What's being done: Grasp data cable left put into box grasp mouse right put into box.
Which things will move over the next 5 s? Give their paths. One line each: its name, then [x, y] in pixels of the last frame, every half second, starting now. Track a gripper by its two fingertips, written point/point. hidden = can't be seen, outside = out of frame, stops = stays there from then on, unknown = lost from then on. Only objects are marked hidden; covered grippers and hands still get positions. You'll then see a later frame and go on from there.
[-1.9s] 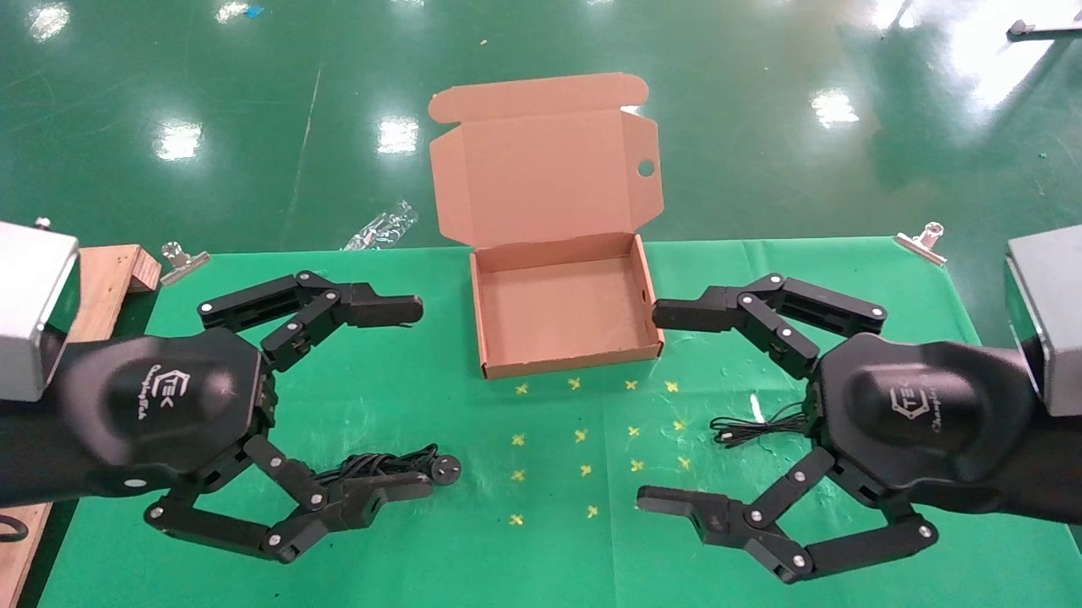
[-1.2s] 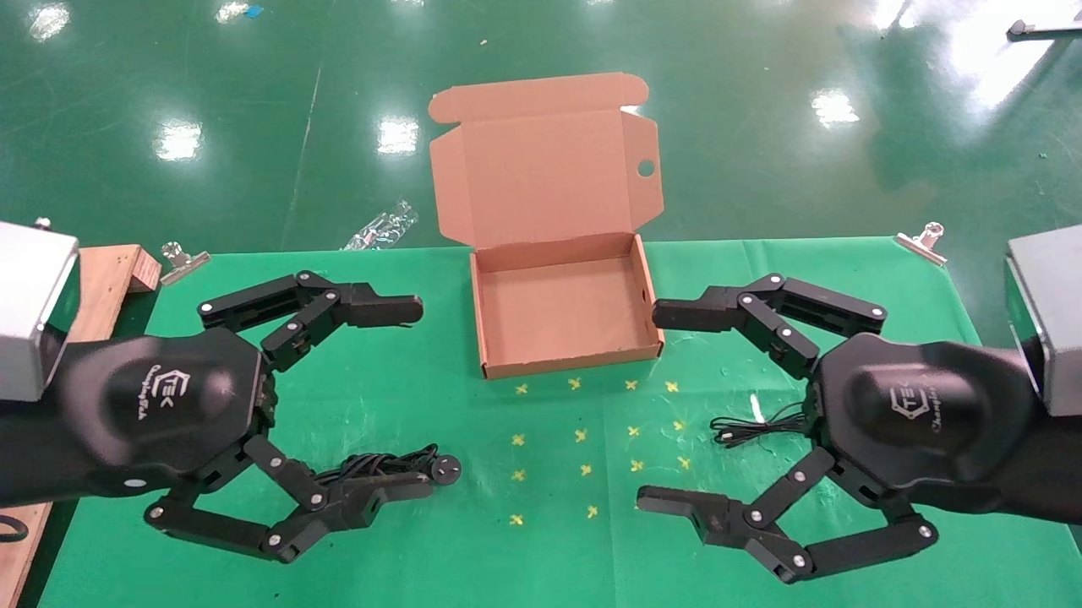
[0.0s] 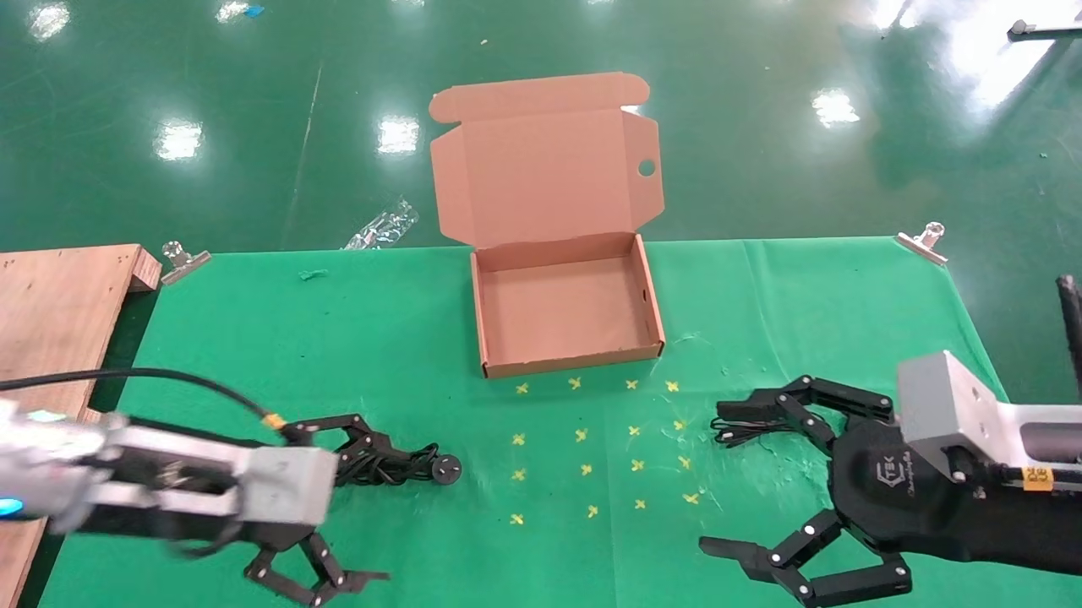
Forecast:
black coiled data cable: [379, 469] [379, 469] [379, 469] [379, 469] [379, 469] [379, 469] [379, 469] [380, 462] [380, 455] [380, 453] [398, 362]
black wired mouse: hidden hidden hidden hidden hidden [893, 441] [893, 441] [893, 441] [893, 441] [893, 441] [825, 411]
robot's left gripper: [386, 556]/[403, 465] [377, 509]/[389, 438] [372, 492]/[382, 426] [369, 493]/[380, 427] [369, 493]/[380, 427] [369, 493]/[380, 427] [370, 492]/[380, 428] [373, 486]/[381, 435] [378, 474]/[382, 447] [378, 465]/[381, 446] [400, 382]/[401, 362]
robot's right gripper: [724, 515]/[735, 411] [740, 504]/[754, 403] [748, 516]/[759, 417] [804, 532]/[806, 449] [813, 476]/[811, 408] [797, 458]/[795, 395] [795, 447]/[794, 386] [793, 444]/[792, 392] [789, 434]/[789, 405] [788, 424]/[787, 416] [773, 358]/[773, 354]

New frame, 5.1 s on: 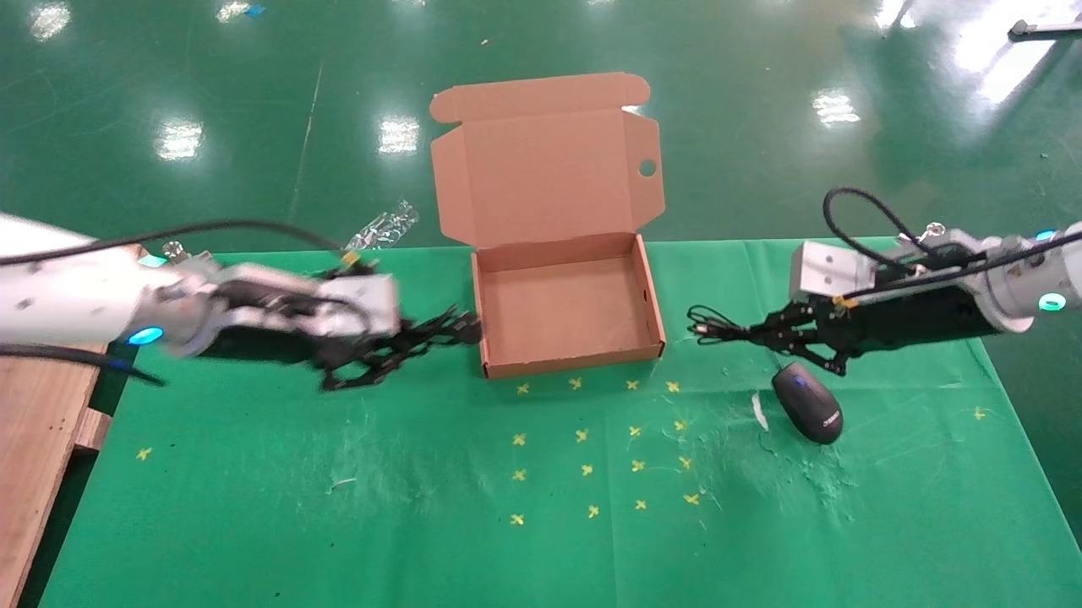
black coiled data cable: [402, 339] [570, 306] [570, 312] [571, 317] stops
black wired mouse: [808, 404] [766, 333] [731, 305] [696, 278] [651, 264] [592, 270] [545, 276] stops
robot's left gripper: [423, 363]/[424, 344] [553, 323]/[554, 305] [573, 322]/[574, 302] [471, 260]/[465, 226] [352, 237]/[332, 185] [351, 240]/[329, 181] [350, 240]/[327, 181] [351, 240]/[328, 181] [351, 240]/[328, 181] [351, 240]/[328, 181] [364, 261]/[340, 204]
robot's right gripper: [773, 338]/[773, 334] [810, 251]/[811, 247] [812, 205]/[813, 201] [760, 197]/[760, 192] [619, 192]/[619, 187] [572, 244]/[572, 240] [600, 260]/[601, 254] [596, 266]/[598, 245] [583, 283]/[594, 235] [587, 294]/[611, 228] [614, 321]/[641, 239]

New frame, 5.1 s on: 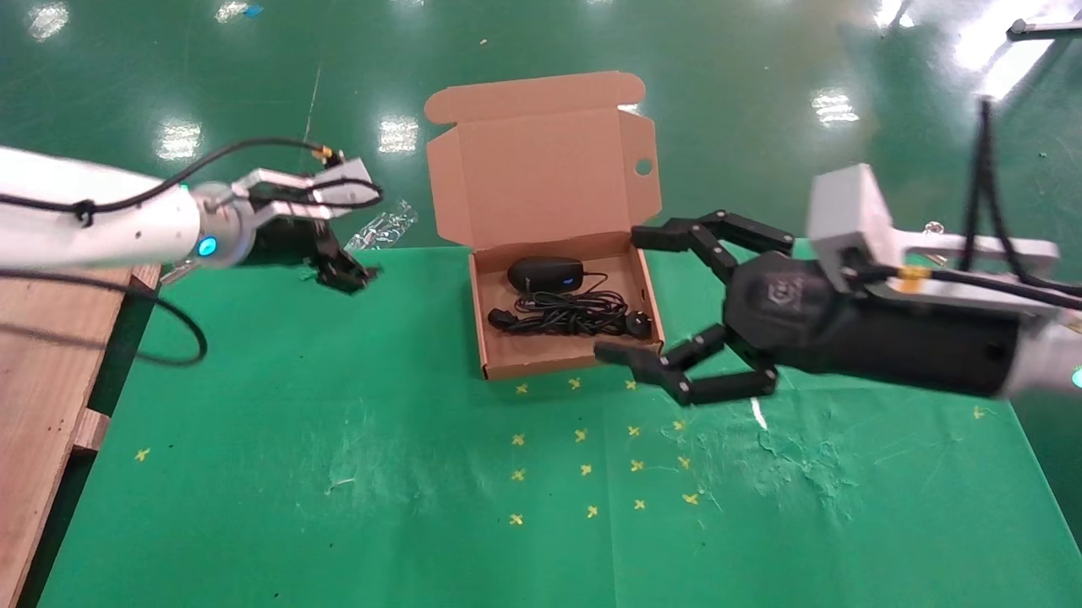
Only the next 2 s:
robot's left gripper: [372, 274]/[348, 217] [426, 338]/[399, 283] [460, 373]/[434, 309] [455, 411]/[438, 319] [405, 486]/[404, 340]
robot's right gripper: [622, 332]/[648, 245] [666, 434]/[679, 307] [677, 466]/[685, 327] stops

